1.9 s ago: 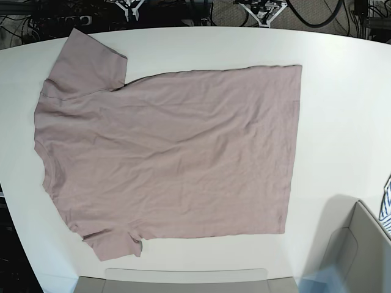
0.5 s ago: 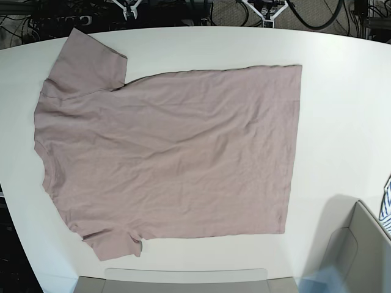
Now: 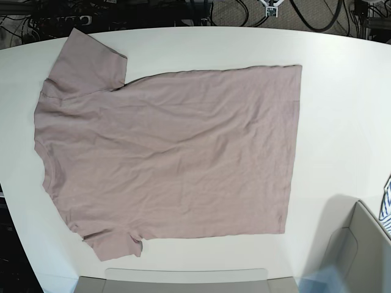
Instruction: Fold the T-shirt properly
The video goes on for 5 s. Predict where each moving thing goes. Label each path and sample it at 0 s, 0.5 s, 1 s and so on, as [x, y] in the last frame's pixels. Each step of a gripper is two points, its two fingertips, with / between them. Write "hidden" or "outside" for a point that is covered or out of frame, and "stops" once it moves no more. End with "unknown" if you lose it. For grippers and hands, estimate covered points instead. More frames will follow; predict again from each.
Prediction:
dusty pink T-shirt: [164, 153] [164, 153] [164, 153] [164, 153] [164, 153] [164, 153] [164, 153] [164, 153] [164, 153] [165, 149] [168, 140]
robot's left gripper: outside outside [319, 22]/[319, 22] [329, 63]/[329, 63] [301, 95]/[298, 94] [296, 93]/[289, 91] [295, 91]/[288, 90] [295, 90]/[288, 88] [294, 84]/[287, 86] [298, 77]/[291, 80] [283, 75]/[282, 76]
robot's right gripper: outside outside outside [96, 47]/[96, 47] [98, 66]/[96, 66] [62, 64]/[53, 61] [61, 61]/[54, 58] [77, 64]/[71, 61] [82, 63]/[76, 60] [83, 63]/[76, 60] [79, 61]/[79, 61]

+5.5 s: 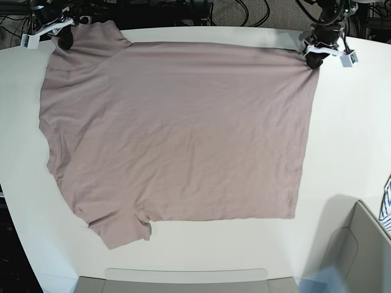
dusty pink T-shirt: [171, 131] [175, 138] [174, 149] [174, 154] [174, 156] [173, 157] [173, 158] [173, 159] [173, 159] [174, 156] [180, 139]
robot's left gripper: [309, 61]/[308, 61] [314, 71]/[313, 71] [314, 100]/[314, 100] [312, 115]/[311, 115] [310, 124]/[309, 125] [310, 130]/[310, 130] [310, 129]/[309, 130] [314, 129]/[313, 130] [283, 124]/[282, 124] [286, 96]/[286, 96] [291, 68]/[291, 68]
robot's right gripper: [66, 49]/[66, 49] [65, 72]/[64, 72] [64, 96]/[64, 96] [71, 123]/[71, 123] [79, 137]/[79, 137] [77, 150]/[77, 150] [74, 159]/[70, 159] [54, 181]/[40, 180] [69, 137]/[68, 137] [73, 115]/[73, 115] [76, 98]/[76, 98]

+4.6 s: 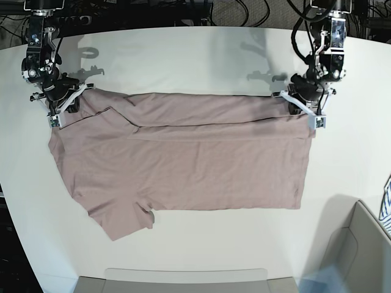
dusty pink T-shirt: [174, 155] [181, 136] [182, 134] [184, 134] [187, 129] [191, 119] [193, 111] [195, 103] [196, 100] stops
robot's left gripper: [290, 87]/[290, 87] [293, 67]/[293, 67] [275, 97]/[274, 97] [278, 84]/[278, 84] [295, 59]/[295, 59] [292, 40]/[292, 40] [293, 24]/[293, 24] [306, 42]/[306, 42] [309, 69]/[308, 69] stops
robot's right gripper: [75, 109]/[74, 109] [77, 98]/[77, 98] [80, 98]/[79, 98] [79, 98]/[79, 98] [86, 82]/[86, 82] [87, 76]/[86, 76] [86, 75]/[86, 75] [82, 94]/[82, 94] [88, 151]/[87, 151] [97, 133]/[96, 133] [85, 159]/[81, 160]

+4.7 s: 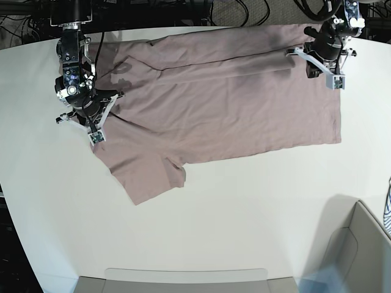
robot's left gripper: [306, 70]/[306, 70] [306, 78]/[306, 78] [292, 82]/[292, 82] [293, 87]/[293, 87] [297, 106]/[297, 106] [338, 139]/[326, 141] [344, 129]/[333, 131] [332, 129]/[323, 130] [320, 136]/[319, 136] [318, 148]/[317, 148] [326, 130]/[326, 130]
robot's right gripper: [98, 123]/[98, 123] [88, 190]/[73, 193] [102, 187]/[88, 190] [118, 187]/[105, 192] [136, 181]/[122, 186] [136, 179]/[123, 184] [136, 178]/[122, 184] [136, 178]/[123, 184] [126, 189]/[126, 190] [128, 205]/[128, 206] [114, 190]/[113, 190]

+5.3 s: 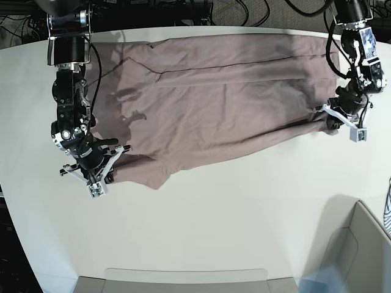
dusty pink T-shirt: [193, 102] [193, 93] [195, 85] [195, 82] [194, 79] [193, 76] [194, 74] [197, 74] [200, 75] stops
robot's left gripper: [325, 125]/[325, 125] [322, 118]/[321, 118] [334, 108]/[333, 108] [331, 96]/[330, 96] [329, 79]/[328, 79] [332, 70]/[332, 70] [330, 64]/[330, 63] [338, 67]/[331, 66] [338, 61]/[330, 61] [335, 65]/[327, 65] [345, 72]/[335, 71]
robot's right gripper: [109, 182]/[109, 182] [90, 165]/[89, 166] [85, 152]/[84, 152] [79, 132]/[78, 132] [76, 112]/[76, 112] [80, 89]/[80, 89] [88, 76]/[87, 76] [94, 77]/[81, 80] [92, 76]/[79, 78] [97, 75]/[85, 78] [97, 75]/[84, 78]

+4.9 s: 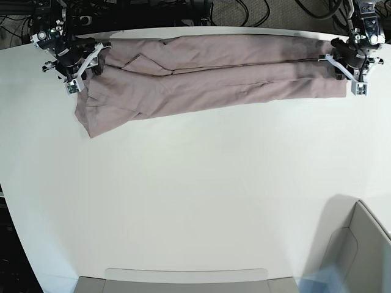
dusty pink T-shirt: [200, 75] [200, 75] [206, 74] [213, 74] [220, 73] [217, 74] [207, 74] [203, 74] [201, 74] stops
robot's left gripper: [343, 74]/[335, 72] [348, 72]/[338, 70] [346, 73]/[337, 73] [327, 68]/[325, 68] [358, 74]/[357, 74] [340, 87]/[338, 86] [284, 82]/[282, 81] [252, 82]/[250, 80] [243, 83]/[234, 78] [259, 91]/[249, 87] [265, 88]/[255, 84]
robot's right gripper: [97, 75]/[84, 78] [97, 77]/[84, 81] [96, 77]/[84, 81] [95, 78]/[82, 81] [97, 83]/[84, 86] [97, 86]/[84, 90] [97, 86]/[84, 90] [97, 85]/[84, 89] [97, 85]/[84, 89] [101, 93]/[89, 94] [95, 83]/[86, 83]

